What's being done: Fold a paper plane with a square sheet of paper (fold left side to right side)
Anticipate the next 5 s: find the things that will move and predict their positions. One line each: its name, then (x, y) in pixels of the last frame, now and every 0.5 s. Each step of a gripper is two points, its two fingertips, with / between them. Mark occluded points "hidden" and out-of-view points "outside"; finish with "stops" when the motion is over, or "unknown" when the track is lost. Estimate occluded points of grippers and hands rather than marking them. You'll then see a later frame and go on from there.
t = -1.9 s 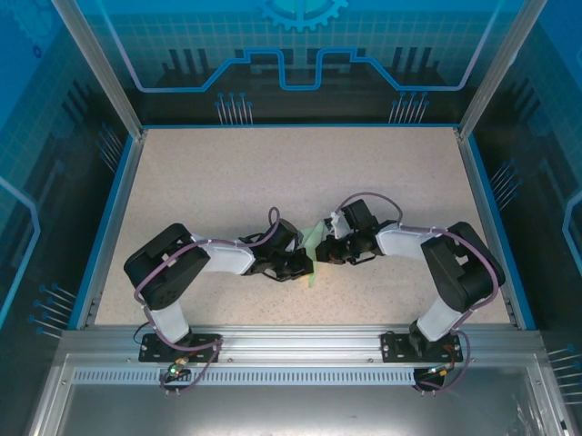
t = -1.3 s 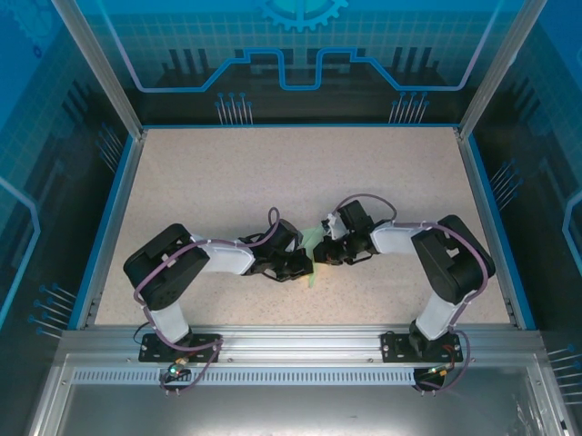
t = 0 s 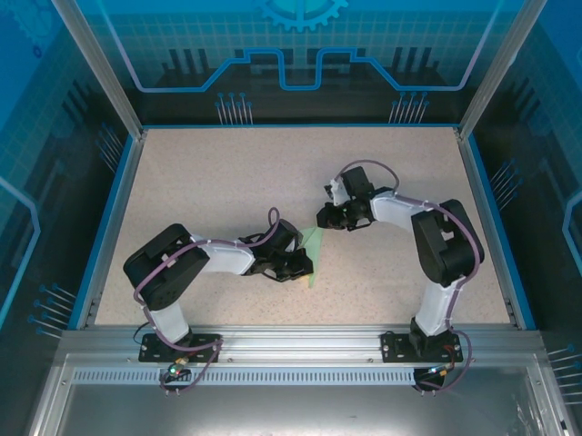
robot's left gripper: (310, 274)/(311, 273) (309, 274)/(311, 273) (309, 272)/(313, 271) (314, 280)/(318, 279) (313, 281)/(317, 279) (312, 283)/(316, 281) (313, 283)/(316, 282) (315, 285)/(319, 284) (316, 292)/(320, 290) (311, 288)/(315, 287) (314, 281)/(319, 279)
robot's right gripper: (317, 224)/(320, 225) (310, 243)/(312, 243) stops

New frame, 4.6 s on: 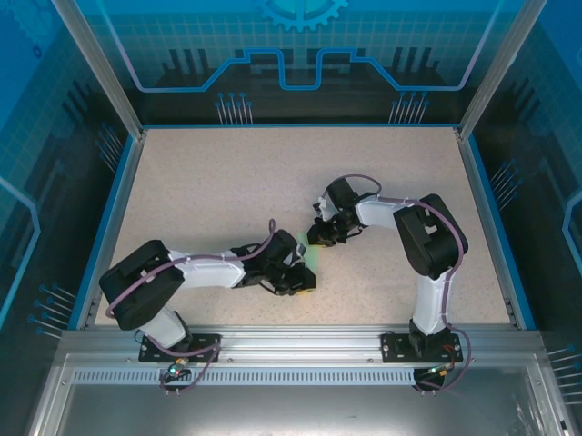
green paper plane: (309, 250) (309, 250) (309, 250) (312, 250) (314, 250) (311, 251) (306, 253) (312, 252) (315, 251) (315, 247) (317, 211)
robot's left gripper: (311, 289)/(315, 288) (314, 280)/(319, 279) (318, 291)/(322, 289) (301, 270)/(314, 268) (269, 249)/(289, 245) (260, 248)/(281, 244) (245, 243)/(269, 238) (244, 244)/(268, 239) (240, 246)/(269, 241) (237, 245)/(266, 240) (240, 243)/(269, 244)
robot's right gripper: (309, 245)/(311, 245) (309, 245)/(311, 245) (309, 245)/(311, 245) (313, 224)/(326, 224) (312, 243)/(330, 239) (318, 245)/(318, 245) (322, 254)/(322, 254) (330, 252)/(337, 252) (313, 258)/(330, 253) (313, 267)/(323, 264) (313, 231)/(314, 231)

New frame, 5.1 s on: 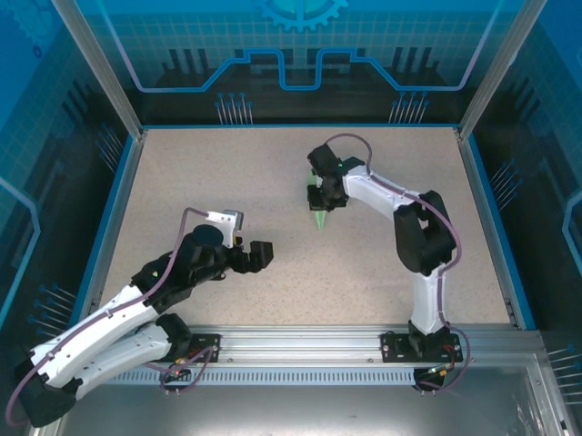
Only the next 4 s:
green paper plane: (318, 193) (314, 181) (315, 186) stops
robot's left gripper: (242, 240)/(270, 245) (239, 236)/(267, 245) (236, 240)/(265, 247) (224, 232)/(252, 232) (184, 211)/(219, 207) (178, 222)/(211, 220) (189, 213)/(219, 212) (191, 205)/(221, 204) (191, 205)/(221, 204)
robot's right gripper: (317, 207)/(318, 207) (312, 195)/(314, 195) (311, 200)/(317, 200) (317, 191)/(332, 189) (381, 204)/(416, 204) (391, 222)/(424, 223) (382, 212)/(414, 206) (377, 207)/(408, 201) (374, 207)/(404, 202)

